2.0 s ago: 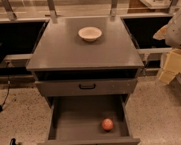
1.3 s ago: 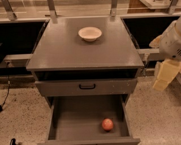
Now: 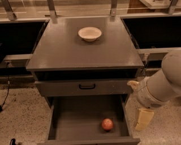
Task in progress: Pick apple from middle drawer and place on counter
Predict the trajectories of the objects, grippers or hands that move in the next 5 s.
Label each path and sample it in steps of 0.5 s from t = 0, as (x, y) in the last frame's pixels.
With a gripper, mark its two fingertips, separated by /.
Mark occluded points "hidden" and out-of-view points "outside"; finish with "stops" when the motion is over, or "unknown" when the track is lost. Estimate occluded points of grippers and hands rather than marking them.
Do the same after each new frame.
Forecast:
robot gripper: (127, 83)/(138, 130) (112, 92)/(119, 134) (100, 105)/(105, 141) (102, 105)/(106, 140) (106, 106)/(109, 138) (108, 108)/(110, 137) (107, 111)/(109, 134) (107, 115)/(109, 130) (107, 117)/(108, 129) (107, 117)/(108, 129) (106, 116)/(108, 132)

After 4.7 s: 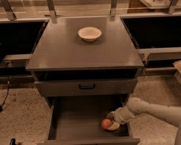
red apple: (107, 124) (107, 124) (107, 124) (106, 124) (105, 118) (103, 110) (102, 105) (100, 98) (100, 79) (103, 60) (108, 48)
robot gripper: (106, 117)/(108, 129) (105, 115)/(108, 133) (104, 116)/(107, 134) (103, 117)/(105, 132) (100, 112)/(104, 126) (97, 103)/(103, 120) (95, 98)/(101, 115) (93, 91)/(98, 108) (94, 72)/(97, 89) (98, 53)/(99, 70) (105, 42)/(104, 56)

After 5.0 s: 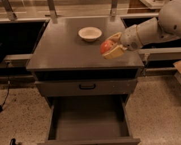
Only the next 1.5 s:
red apple: (108, 48) (112, 48) (114, 51) (115, 52)
robot gripper: (105, 42)/(104, 56) (110, 42)/(106, 55) (113, 45)/(108, 57) (116, 43)/(109, 62)

